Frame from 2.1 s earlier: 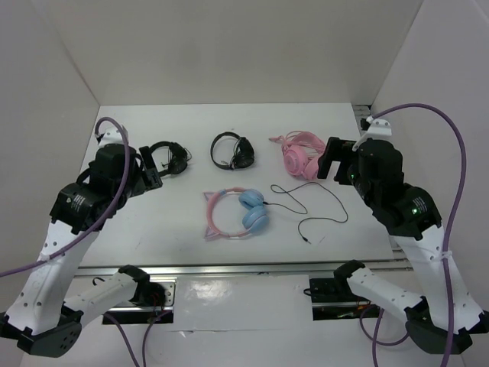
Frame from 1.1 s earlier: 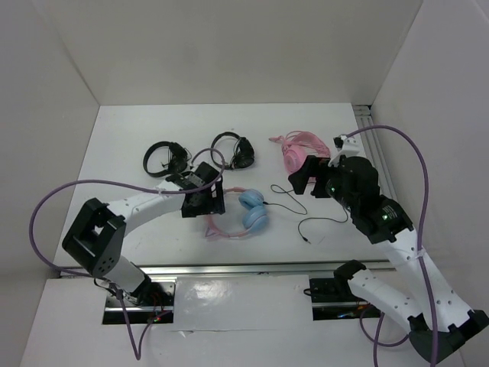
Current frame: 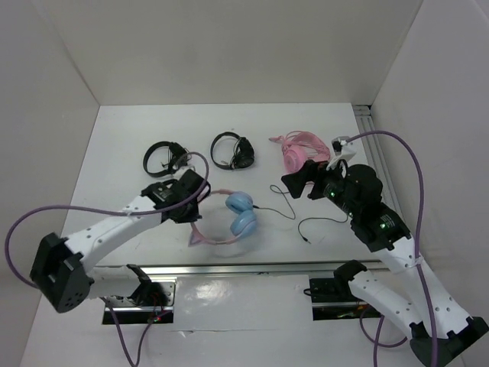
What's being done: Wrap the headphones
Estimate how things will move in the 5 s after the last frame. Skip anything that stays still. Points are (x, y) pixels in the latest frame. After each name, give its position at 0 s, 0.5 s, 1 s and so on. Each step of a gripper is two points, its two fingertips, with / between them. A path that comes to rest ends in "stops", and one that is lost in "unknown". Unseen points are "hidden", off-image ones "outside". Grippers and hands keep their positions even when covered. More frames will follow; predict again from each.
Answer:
blue and pink cat-ear headphones: (225, 217) (201, 177) (183, 168) (181, 168) (189, 184) (216, 212) (236, 236) (223, 239) (218, 233) (229, 219) (232, 197)
robot's left gripper: (193, 217)/(193, 217) (148, 174)/(149, 174) (140, 171)/(141, 171) (138, 171)/(138, 170) (144, 177)/(145, 177) (207, 202)/(207, 203) (217, 213)/(217, 213) (207, 211)/(207, 211) (198, 206)/(198, 206) (208, 193)/(209, 193) (200, 171)/(200, 171)
robot's right gripper: (283, 177)/(305, 173) (268, 190)/(284, 172) (248, 200)/(258, 185) (237, 196)/(237, 196) (263, 181)/(263, 181) (268, 178)/(268, 178) (252, 190)/(252, 190) (243, 198)/(243, 198) (231, 203)/(231, 203) (220, 195)/(221, 193) (220, 192)/(221, 190)

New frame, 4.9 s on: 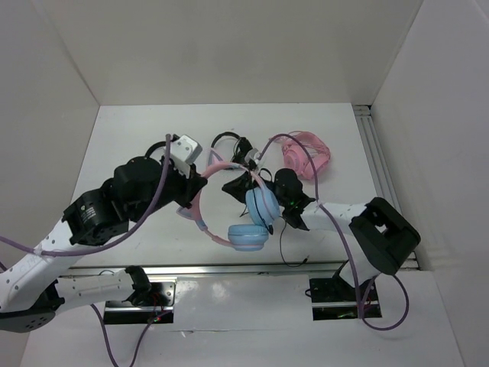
blue and pink cat-ear headphones: (233, 204) (229, 179) (225, 174) (223, 175) (219, 172) (214, 164) (200, 134) (209, 165) (223, 225) (227, 219) (222, 213)
robot's left gripper: (206, 179)/(206, 179) (195, 163)/(195, 163) (189, 161)/(190, 161) (187, 162)/(187, 162) (184, 161)/(184, 161) (176, 157)/(176, 157) (155, 139)/(156, 139) (173, 163)/(174, 163) (197, 204)/(197, 204) (204, 201)/(204, 201) (195, 193)/(195, 193)
robot's right gripper: (222, 188)/(223, 186) (222, 193)/(226, 187) (261, 161)/(275, 160) (245, 206)/(254, 193) (231, 211)/(237, 200) (227, 203)/(227, 203) (217, 243)/(217, 243) (225, 232)/(225, 232) (252, 189)/(252, 189) (252, 172)/(252, 172) (231, 174)/(231, 174)

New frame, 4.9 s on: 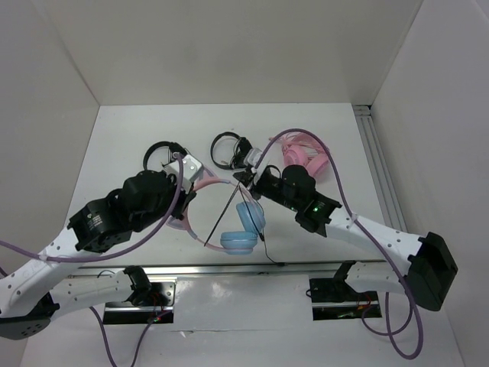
blue and pink cat-ear headphones: (222, 216) (223, 194) (218, 166) (213, 149) (206, 137) (207, 152) (221, 196) (230, 218) (233, 217) (228, 209) (226, 207)
robot's left gripper: (196, 193)/(196, 193) (195, 172)/(196, 172) (183, 151)/(184, 151) (174, 142)/(174, 142) (162, 138)/(162, 138) (163, 143)/(164, 143) (195, 179)/(195, 179) (220, 198)/(220, 198) (217, 191)/(218, 191) (210, 183)/(211, 183) (207, 183)/(207, 183)
robot's right gripper: (235, 174)/(235, 174) (221, 172)/(221, 171) (216, 177)/(216, 177) (216, 190)/(217, 189) (214, 204)/(214, 204) (208, 222)/(208, 222) (223, 208)/(223, 208) (245, 194)/(245, 194) (252, 175)/(253, 174) (254, 173)/(257, 171) (256, 173)/(263, 167)

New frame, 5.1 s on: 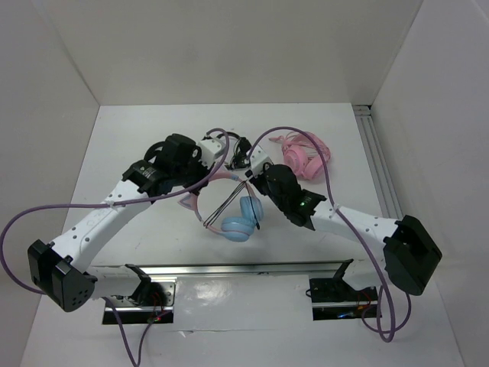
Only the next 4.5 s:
blue and pink cat-ear headphones: (225, 206) (216, 200) (208, 195) (169, 167) (134, 144) (116, 153) (118, 159) stops
robot's left gripper: (206, 183)/(206, 183) (195, 180)/(195, 180) (183, 181)/(183, 181) (138, 172)/(138, 172) (106, 156)/(107, 156) (93, 177)/(93, 176) (100, 184)/(103, 179) (96, 184)/(106, 169) (105, 161)/(121, 142) (133, 181)/(152, 173)
robot's right gripper: (256, 174)/(264, 168) (260, 173)/(279, 161) (269, 149)/(296, 142) (262, 145)/(290, 138) (245, 163)/(271, 151) (236, 173)/(261, 160) (232, 177)/(257, 163) (227, 179)/(252, 164) (258, 162)/(289, 152) (317, 167)/(349, 160)

